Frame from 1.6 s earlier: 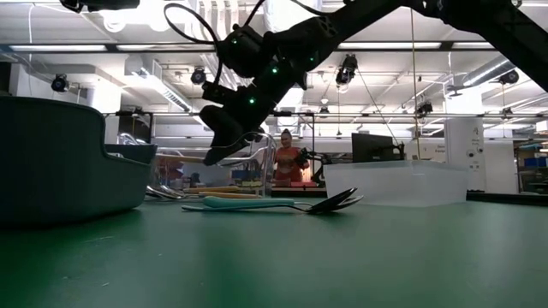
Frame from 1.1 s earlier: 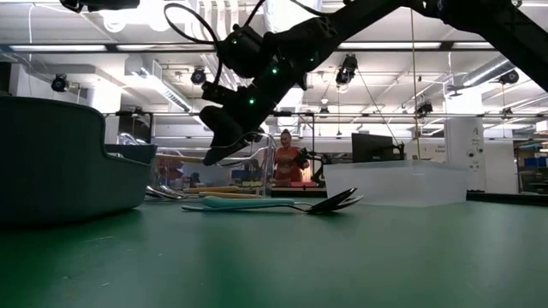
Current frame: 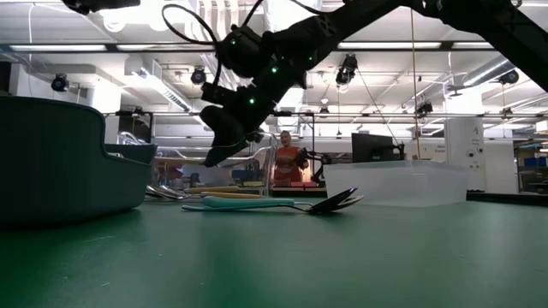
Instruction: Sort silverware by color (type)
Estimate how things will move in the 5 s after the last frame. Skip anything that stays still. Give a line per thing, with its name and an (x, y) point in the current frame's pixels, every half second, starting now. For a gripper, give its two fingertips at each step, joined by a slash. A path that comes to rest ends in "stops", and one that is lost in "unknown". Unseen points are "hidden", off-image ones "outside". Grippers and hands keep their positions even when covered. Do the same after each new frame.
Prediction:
wooden-handled fork: (207, 161) (210, 130) (213, 112) (215, 114) (213, 115) (198, 128) (187, 140) (184, 147) (190, 164) (196, 185) (199, 187)
robot's left gripper: (140, 1)/outside (164, 16)/(164, 16) (204, 86)/(203, 86) (218, 121)/(216, 125) (223, 124)/(223, 124) (195, 145)/(195, 146) (199, 150)/(199, 151) (200, 158)/(199, 158) (196, 170)/(196, 171) stops
robot's right gripper: (209, 162)/(209, 162) (216, 117)/(216, 117) (226, 113)/(226, 113) (227, 113)/(227, 113) (225, 113)/(225, 113) (238, 96)/(241, 96) (286, 62)/(289, 64) (304, 59)/(306, 61) (306, 62)/(308, 65) (302, 76)/(305, 78) (295, 79)/(298, 80)

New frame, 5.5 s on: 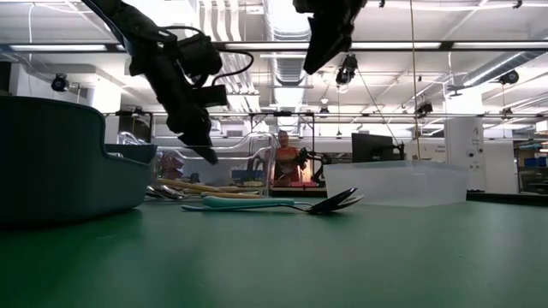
wooden-handled utensil: (199, 190) (199, 190) (199, 190) (198, 190) (197, 188) (197, 182) (198, 175) (200, 168) (201, 162) (201, 165) (200, 169)
clear plastic bin: (199, 168) (198, 168) (197, 168) (195, 168) (191, 168) (190, 168) (189, 168) stops
robot's left gripper: (214, 161)/(213, 162) (219, 160)/(219, 160) (212, 184)/(214, 186) (213, 191)/(214, 193) (215, 188)/(216, 189) (216, 179)/(216, 180) (215, 175)/(214, 175) (215, 161)/(214, 162) (220, 158)/(219, 158) (217, 168)/(216, 169) (218, 168)/(218, 169)
robot's right gripper: (307, 72)/(309, 74) (311, 82)/(314, 85) (309, 84)/(312, 86) (309, 83)/(312, 86) (309, 83)/(312, 86) (309, 83)/(312, 86) (309, 83)/(312, 86) (306, 82)/(309, 84) (302, 83)/(305, 85) (301, 89)/(304, 91) (301, 89)/(304, 91)

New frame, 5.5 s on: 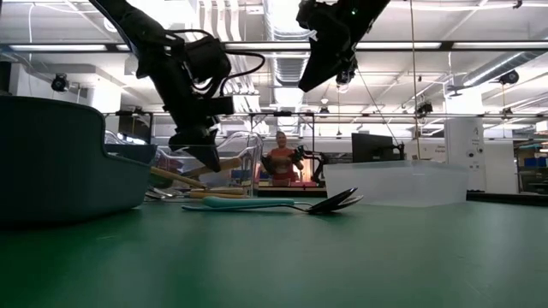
wooden-handled fork: (193, 182) (193, 181) (193, 183) (190, 192) stops
wooden-handled utensil: (200, 172) (200, 172) (199, 175) (198, 189) stops
robot's left gripper: (218, 168)/(218, 169) (218, 168)/(218, 169) (218, 168)/(218, 169) (218, 158)/(218, 162) (206, 132)/(205, 131) (195, 163)/(195, 163) (198, 176)/(199, 177) (198, 183)/(199, 184) (199, 183)/(200, 185) (198, 184)/(200, 186) (194, 189)/(194, 190)

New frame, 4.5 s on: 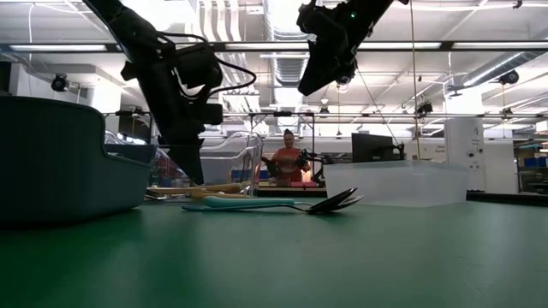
robot's left gripper: (198, 184)/(200, 186) (194, 189)/(194, 190) (201, 181)/(200, 182) (203, 180)/(202, 182) (208, 171)/(207, 172) (212, 168)/(209, 170) (215, 167)/(213, 169) (216, 168)/(213, 170) (216, 170)/(213, 172) (215, 174)/(212, 176) (212, 177)/(209, 179)

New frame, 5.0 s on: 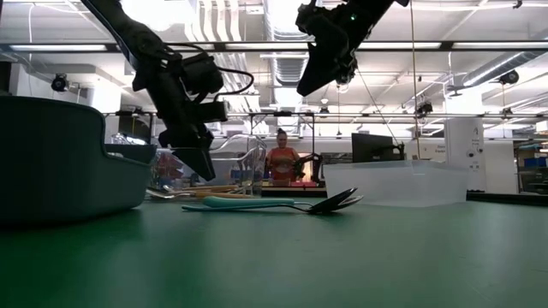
robot's left gripper: (212, 177)/(209, 179) (217, 170)/(215, 172) (221, 118)/(221, 117) (215, 78)/(214, 71) (209, 65)/(205, 55) (205, 59)/(199, 47) (208, 63)/(203, 52) stops
robot's right gripper: (299, 93)/(302, 95) (297, 92)/(301, 94) (291, 75)/(295, 80) (286, 65)/(291, 72) (278, 91)/(283, 98) (277, 117)/(281, 122) (276, 166)/(279, 165) (287, 209)/(289, 203) (283, 208)/(287, 203) (283, 210)/(284, 208) (282, 207)/(282, 206)

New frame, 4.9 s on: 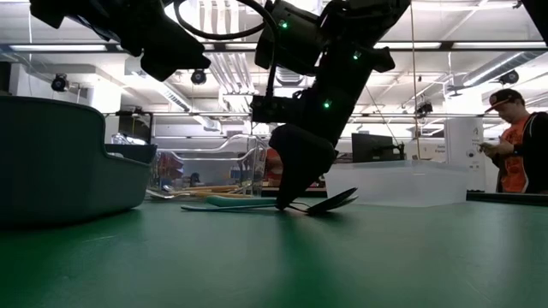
teal-handled fork: (280, 203) (276, 187) (281, 169) (286, 152) (290, 140) (293, 131) (290, 114) (258, 67) (226, 20) (229, 10) (233, 10)
robot's left gripper: (209, 64)/(204, 53) (209, 65)/(203, 54) (215, 62)/(210, 50) (252, 108)/(251, 99) (272, 157)/(275, 163) (276, 161)/(276, 163) (271, 141)/(272, 142) (241, 87)/(242, 87) (211, 39)/(213, 39) (218, 34)/(221, 35) (219, 35)/(223, 36)
robot's right gripper: (282, 209)/(283, 208) (275, 191)/(276, 190) (273, 155)/(274, 155) (285, 152)/(285, 151) (296, 151)/(296, 150) (298, 152)/(298, 151) (293, 99)/(297, 101) (314, 7)/(318, 13) outside outside/(281, 14) outside/(279, 14)

